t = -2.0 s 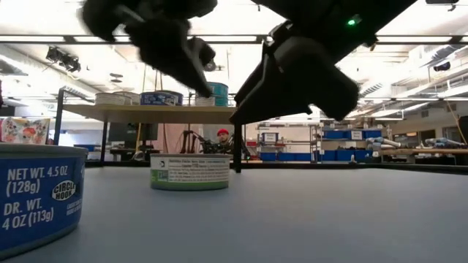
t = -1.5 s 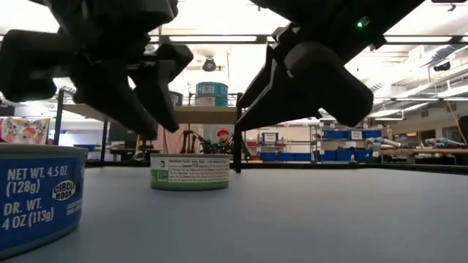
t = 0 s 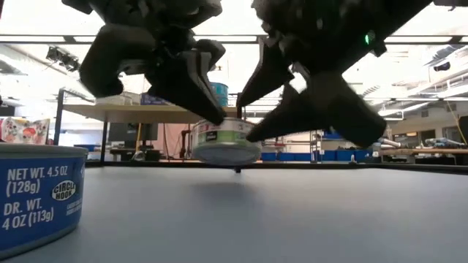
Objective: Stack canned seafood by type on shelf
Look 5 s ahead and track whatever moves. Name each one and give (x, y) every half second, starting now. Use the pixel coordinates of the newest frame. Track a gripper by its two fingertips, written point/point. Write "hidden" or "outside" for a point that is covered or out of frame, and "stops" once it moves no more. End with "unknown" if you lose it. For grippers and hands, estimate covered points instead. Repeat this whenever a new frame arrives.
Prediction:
green and white tuna can: (227, 142) (181, 158) (152, 172) (164, 175) (179, 174) (190, 173) (202, 172) (211, 166) (220, 157) (226, 151) (226, 150)
robot's left gripper: (222, 120)/(222, 120) (231, 95)/(231, 95) (191, 100)/(191, 100) (123, 150)/(106, 157) (161, 161)/(135, 177) (183, 159)/(169, 168) (180, 163)/(179, 164) (192, 146)/(192, 146) (215, 124)/(215, 124) (225, 121)/(225, 121) (229, 117)/(229, 117)
robot's right gripper: (253, 139)/(241, 106) (238, 155)/(237, 116) (229, 154)/(228, 122) (229, 155)/(228, 122) (232, 154)/(230, 121) (226, 158)/(225, 128) (225, 133)/(224, 109) (262, 146)/(250, 115) (254, 144)/(247, 110) (247, 165)/(243, 127) (236, 156)/(237, 131)

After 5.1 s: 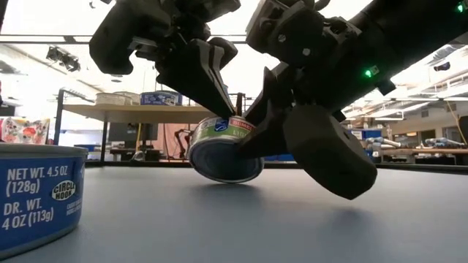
green and white tuna can: (226, 150) (227, 132) (223, 113) (218, 96) (217, 91) (206, 82) (173, 64) (135, 50) (120, 62) (111, 75) (114, 82)
robot's left gripper: (229, 116)/(229, 116) (222, 74)/(214, 78) (219, 72)/(203, 85) (216, 73)/(199, 87) (214, 72)/(202, 85) (211, 70)/(203, 81) (170, 47)/(165, 56) (133, 37)/(132, 44) (122, 51)/(122, 57) (110, 69)/(109, 76) (116, 77)/(115, 84)
robot's right gripper: (236, 152)/(237, 135) (237, 134)/(239, 120) (232, 107)/(234, 97) (225, 86)/(229, 79) (224, 83)/(228, 76) (228, 76)/(235, 66) (254, 45)/(263, 36) (256, 58)/(257, 58) (260, 64)/(260, 64) stops

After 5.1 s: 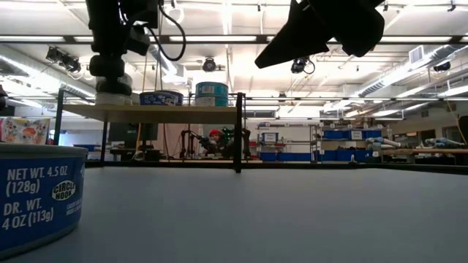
robot's left gripper: (116, 77)/(115, 85) (114, 81)/(112, 91) (110, 85)/(108, 95) (111, 85)/(109, 91) (109, 82)/(107, 88) (128, 65)/(128, 67) (146, 41)/(146, 41) (126, 23)/(126, 23) (41, 43)/(40, 42) outside (26, 150)/(25, 150)
robot's right gripper: (260, 65)/(260, 65) (260, 67)/(260, 67) (260, 68)/(260, 67) (259, 69)/(259, 69) (258, 72)/(258, 72) (258, 73)/(258, 73) (247, 78)/(248, 78) (241, 96)/(241, 96) stops

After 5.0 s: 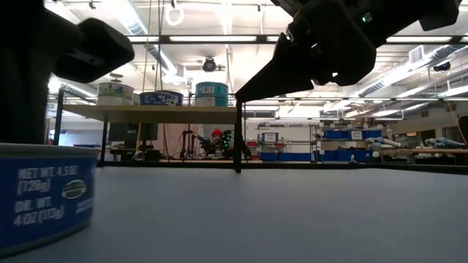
dark blue tuna can: (38, 197) (64, 185) (87, 180) (87, 180) (87, 180) (84, 178) (82, 176) (100, 162) (148, 129) (177, 114) (186, 101)
robot's left gripper: (26, 150)/(25, 150) (115, 153)/(115, 153) (158, 149)/(158, 149) (89, 67)/(85, 66) (68, 126)/(11, 135) (57, 159)/(4, 174) (58, 169)/(48, 173) (59, 131)/(59, 131) (145, 102)/(144, 102) (176, 84)/(176, 84) (188, 67)/(188, 67)
robot's right gripper: (239, 98)/(239, 98) (240, 99)/(240, 99) (250, 112)/(250, 112) (253, 114)/(253, 114) (253, 115)/(253, 115) (253, 115)/(253, 115) (253, 115)/(253, 115) (257, 108)/(256, 106) (265, 85)/(251, 73) (219, 114)/(213, 76) (202, 113)/(202, 82)

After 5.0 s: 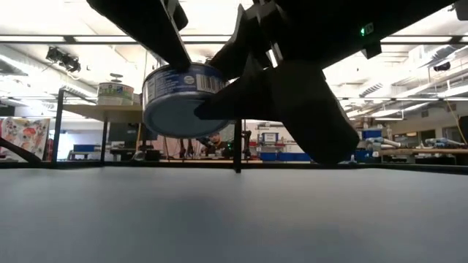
dark blue tuna can: (186, 101) (181, 89) (186, 93) (184, 92) (170, 70) (171, 55) (168, 38) (153, 17) (145, 47) (152, 69) (159, 80)
robot's left gripper: (188, 67)/(188, 67) (190, 57)/(187, 54) (160, 0)/outside (131, 29)/(131, 28) (98, 23)/(98, 23) (77, 16)/(77, 16) (78, 13)/(78, 13) (82, 15)/(81, 15) stops
robot's right gripper: (202, 113)/(202, 82) (199, 104)/(200, 85) (203, 101)/(204, 81) (205, 108)/(204, 87) (181, 77)/(178, 58) (176, 64)/(174, 51) (173, 42)/(173, 30) (160, 13)/(161, 3) (150, 54)/(151, 43) (159, 74)/(160, 65) (161, 82)/(161, 73)

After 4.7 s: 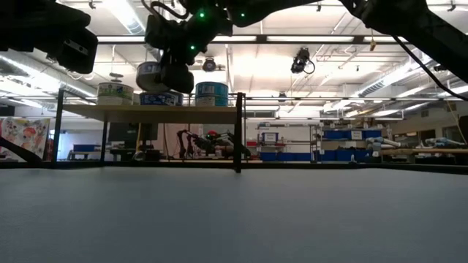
dark blue tuna can: (155, 77) (161, 81) (158, 81) (158, 84) stops
robot's left gripper: (82, 15)/(81, 15) (82, 15)/(81, 15) (82, 15)/(81, 15) (82, 15)/(81, 15) (78, 13)/(78, 13) (78, 13)/(78, 13) (90, 19)/(90, 19) (121, 22)/(121, 22) (136, 22)/(136, 22) (159, 30)/(159, 30) (166, 61)/(166, 61)
robot's right gripper: (158, 79)/(159, 71) (162, 86)/(163, 75) (156, 86)/(159, 73) (153, 83)/(159, 73) (150, 83)/(160, 78) (150, 78)/(158, 75) (149, 59)/(150, 59) (133, 51)/(133, 51) (165, 44)/(165, 44) (239, 45)/(239, 45) (289, 66)/(289, 66)

